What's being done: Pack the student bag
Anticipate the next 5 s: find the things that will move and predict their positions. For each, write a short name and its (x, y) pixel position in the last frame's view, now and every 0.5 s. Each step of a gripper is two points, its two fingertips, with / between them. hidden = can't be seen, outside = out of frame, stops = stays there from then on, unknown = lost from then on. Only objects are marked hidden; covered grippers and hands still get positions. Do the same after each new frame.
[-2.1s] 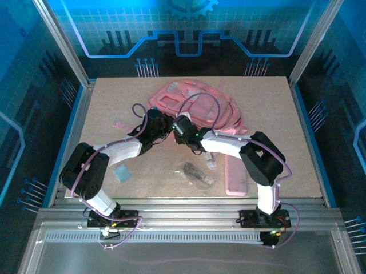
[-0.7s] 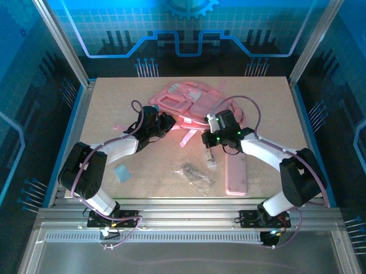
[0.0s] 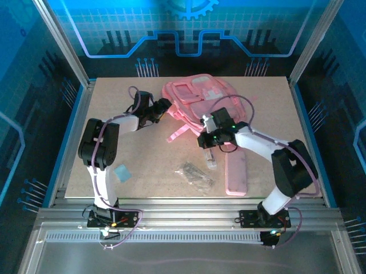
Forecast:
pink backpack: (202, 106) (198, 105) (200, 106) (201, 106) (199, 106) (194, 105) (190, 104) (188, 105) (186, 106) (180, 107) (175, 107)
robot's left gripper: (164, 114)/(170, 105) (170, 130)/(174, 121) (183, 122)/(183, 119) (181, 120)/(182, 119) (179, 116)/(179, 115) (160, 123)/(168, 111) (163, 126)/(168, 120) (169, 121)/(170, 120) (159, 121)/(161, 118) (138, 127)/(149, 113) (150, 141)/(159, 126)
robot's right gripper: (199, 143)/(199, 143) (181, 137)/(182, 136) (183, 139)/(183, 139) (192, 146)/(193, 146) (211, 141)/(212, 141) (179, 130)/(179, 130) (171, 143)/(172, 143) (194, 145)/(195, 144) (212, 139)/(213, 139) (184, 136)/(185, 136) (170, 143)/(171, 143)

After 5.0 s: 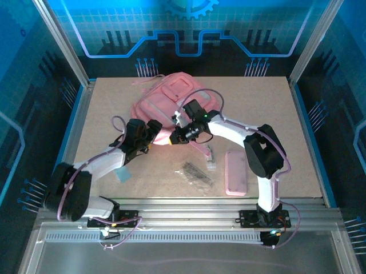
pink backpack: (175, 107) (184, 110) (182, 109) (182, 113) (182, 114) (182, 114) (182, 113) (182, 113) (181, 112) stops
robot's left gripper: (150, 141)/(159, 126) (161, 132)/(161, 131) (159, 129)/(160, 128) (147, 140)/(158, 126) (141, 134)/(154, 125) (149, 136)/(162, 128) (152, 134)/(165, 125) (154, 127)/(168, 121) (163, 130)/(178, 127) (180, 127)/(192, 124) (181, 128)/(192, 125)
robot's right gripper: (170, 143)/(171, 143) (185, 151)/(186, 151) (209, 140)/(209, 140) (213, 133)/(223, 133) (198, 128)/(208, 128) (191, 128)/(202, 128) (179, 137)/(190, 137) (193, 126)/(204, 127) (183, 131)/(191, 133) (215, 129)/(224, 131) (215, 129)/(224, 134)

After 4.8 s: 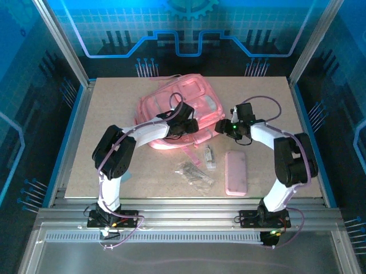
pink backpack: (180, 112) (180, 108) (179, 108) (178, 108) (185, 109) (189, 109) (188, 108) (188, 107) (189, 105) stops
robot's left gripper: (181, 130)/(193, 127) (182, 126)/(187, 125) (184, 123)/(184, 123) (175, 125)/(175, 125) (150, 121)/(150, 121) (166, 123)/(174, 119) (179, 125)/(188, 122) (181, 128)/(189, 126) (189, 125)/(193, 124) (189, 123)/(196, 123) (188, 122)/(198, 126)
robot's right gripper: (217, 128)/(227, 132) (214, 127)/(220, 131) (216, 128)/(216, 128) (215, 129)/(215, 129) (224, 126)/(225, 126) (226, 124)/(226, 125) (224, 123)/(224, 123) stops

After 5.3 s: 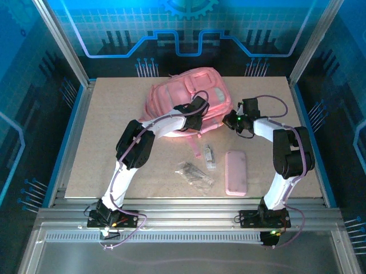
pink backpack: (189, 103) (186, 104) (187, 104) (191, 106) (194, 108) (197, 110) (195, 110) (191, 112) (186, 110) (189, 108) (189, 111)
robot's left gripper: (189, 121)/(193, 123) (182, 121)/(182, 121) (165, 123)/(165, 123) (170, 119)/(170, 119) (187, 117)/(187, 117) (196, 118)/(196, 118) (179, 119)/(179, 119) (156, 113)/(156, 113) (174, 116)/(174, 116) (196, 117)/(197, 117) (190, 124)/(190, 124)
robot's right gripper: (223, 121)/(223, 121) (222, 121)/(222, 122) (223, 123)/(223, 123) (226, 115)/(231, 120) (214, 111)/(221, 118) (202, 115)/(207, 124) (201, 121)/(202, 121) (204, 119)/(205, 119) (209, 101)/(220, 112) (209, 109)/(219, 121) (205, 117)/(205, 118)

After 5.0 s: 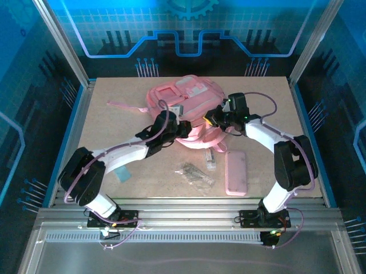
pink backpack: (189, 111) (189, 113) (189, 111) (183, 110) stops
pink pencil case: (236, 173) (236, 173) (236, 173) (236, 173) (236, 173) (236, 173) (235, 173) (241, 151) (241, 143) (244, 143) (234, 126)
robot's left gripper: (189, 124)/(189, 124) (157, 113)/(158, 113) (137, 108)/(152, 103) (149, 112)/(166, 107) (161, 112)/(178, 110) (164, 115)/(181, 113) (163, 115)/(181, 114) (170, 116)/(187, 124) (181, 113)/(195, 120) (189, 121)/(189, 122) (183, 94)/(184, 94)
robot's right gripper: (205, 117)/(205, 118) (204, 120)/(205, 120) (201, 116)/(201, 117) (190, 116)/(203, 123) (226, 151)/(247, 153) (228, 171)/(249, 172) (226, 173)/(244, 173) (234, 149)/(251, 154) (234, 141)/(250, 147) (237, 140)/(252, 146) (227, 123)/(241, 131)

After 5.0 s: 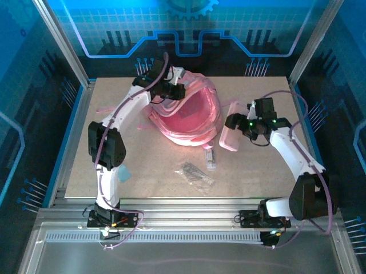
pink pencil case: (234, 126) (210, 120) (186, 114) hidden hidden hidden hidden hidden hidden hidden hidden
robot's left gripper: (184, 94)/(184, 94) (185, 92)/(185, 92) (185, 92)/(186, 92) (185, 92)/(185, 92) (182, 92)/(182, 92) (181, 91)/(181, 91) (177, 91)/(177, 91) stops
robot's right gripper: (228, 124)/(241, 131) (193, 109)/(204, 118) (184, 110)/(194, 119) (174, 107)/(178, 111) (188, 109)/(202, 115) (192, 167)/(208, 159) (187, 177)/(201, 164) (186, 176)/(195, 167) (190, 165)/(194, 162) (182, 173)/(196, 162) (180, 175)/(192, 164)

